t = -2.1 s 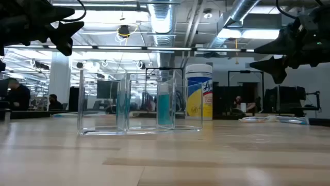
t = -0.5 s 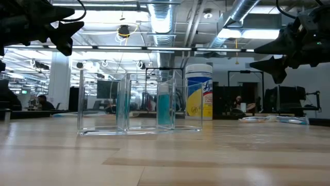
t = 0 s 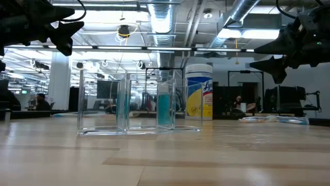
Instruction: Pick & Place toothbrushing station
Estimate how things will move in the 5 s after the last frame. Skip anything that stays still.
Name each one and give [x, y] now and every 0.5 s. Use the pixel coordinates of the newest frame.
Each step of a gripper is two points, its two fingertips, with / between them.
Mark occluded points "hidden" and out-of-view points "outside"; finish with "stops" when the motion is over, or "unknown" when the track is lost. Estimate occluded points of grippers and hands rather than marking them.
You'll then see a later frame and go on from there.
robot's left gripper: [84, 25]/[76, 14] [83, 12]/[75, 2] [81, 4]/outside [83, 6]/outside [118, 2]/outside [126, 57]/[126, 51] [124, 74]/[123, 70] [125, 86]/[123, 83] [123, 85]/[121, 81] [123, 78]/[121, 72] [123, 80]/[122, 75]
robot's right gripper: [253, 54]/[249, 66] [251, 52]/[248, 64] [253, 22]/[250, 36] [253, 24]/[251, 39] outside/[242, 9] outside/[237, 3] outside outside outside outside outside

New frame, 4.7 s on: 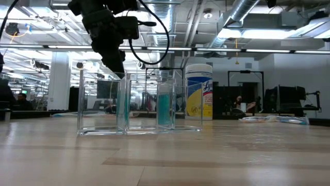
teal mouthwash bottle with white cap: [122, 102] [122, 102] [122, 102] [122, 101] [122, 101] [140, 58] [138, 48] [139, 55] [141, 70] [139, 79] [131, 92]
robot's left gripper: [123, 78]/[121, 73] [123, 80]/[122, 75] [124, 90]/[123, 86] [126, 90]/[126, 86] [126, 89]/[126, 87] [139, 45]/[140, 41] [142, 20]/[141, 13] [142, 40]/[140, 35] [149, 49]/[147, 44] [142, 63]/[140, 59] [134, 75]/[132, 72]

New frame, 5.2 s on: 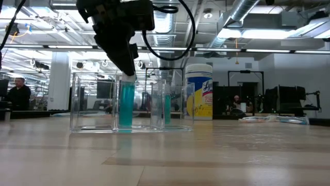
robot's left gripper: [133, 78]/[131, 75] [135, 78]/[133, 74] [138, 75]/[135, 67] [156, 58]/[154, 47] outside outside [102, 21]/[106, 16] [78, 23]/[82, 18] [79, 23]/[83, 17] stops
robot's right gripper: outside outside outside outside outside [182, 8]/[178, 19] [167, 21]/[165, 31] [159, 24]/[158, 34] [156, 51]/[155, 60] [157, 55]/[156, 63] [168, 62]/[166, 71]

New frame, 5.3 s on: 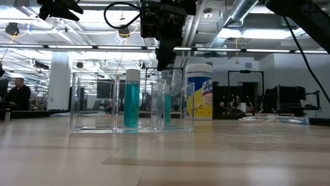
robot's left gripper: [80, 21]/[84, 16] [82, 23]/[86, 17] [85, 23]/[89, 17] stops
robot's right gripper: [161, 63]/[160, 71] [161, 29]/[160, 41] outside [177, 27]/[177, 36] [174, 43]/[173, 51] [168, 62]/[167, 68] [162, 65]/[161, 72] [163, 73]/[162, 79] [164, 77]/[164, 83] [162, 76]/[162, 83] [171, 87]/[170, 93]

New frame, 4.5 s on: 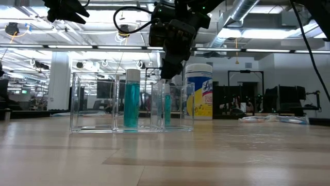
teal mouthwash bottle with white cap: [164, 104] [164, 105] [113, 118] [100, 121] [99, 121] [99, 121] [99, 121] [99, 121] [101, 121] [103, 121] [113, 81]
robot's left gripper: [86, 25]/[90, 19] [87, 24]/[90, 18] [88, 26]/[92, 21] [92, 49]/[93, 43] [84, 84]/[86, 77] [72, 99]/[76, 91] [74, 116]/[80, 109] [68, 126]/[72, 119] [76, 125]/[78, 121] [80, 123]/[82, 119] [99, 83]/[102, 77]
robot's right gripper: [162, 76]/[162, 83] [171, 87]/[170, 93] [166, 86]/[165, 92] [140, 43]/[141, 51] [154, 6]/[154, 14] outside/[170, 5] stops

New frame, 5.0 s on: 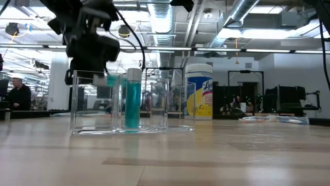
teal mouthwash bottle with white cap: [113, 81] [125, 46] [137, 14] [136, 9] [142, 9] [144, 3] [153, 1] [158, 1] [157, 1] hidden hidden
robot's left gripper: [99, 83]/[102, 77] [109, 38]/[111, 30] [127, 11]/[128, 4] [126, 7]/[126, 0] [132, 5]/outside outside outside outside outside outside outside
robot's right gripper: outside/[171, 4] outside/[170, 3] [170, 1]/[168, 3] [157, 9]/[154, 10] [157, 3]/[154, 4] [153, 3]/[149, 5] [152, 1]/[149, 2] [154, 3]/[153, 4] outside/[151, 2] outside outside

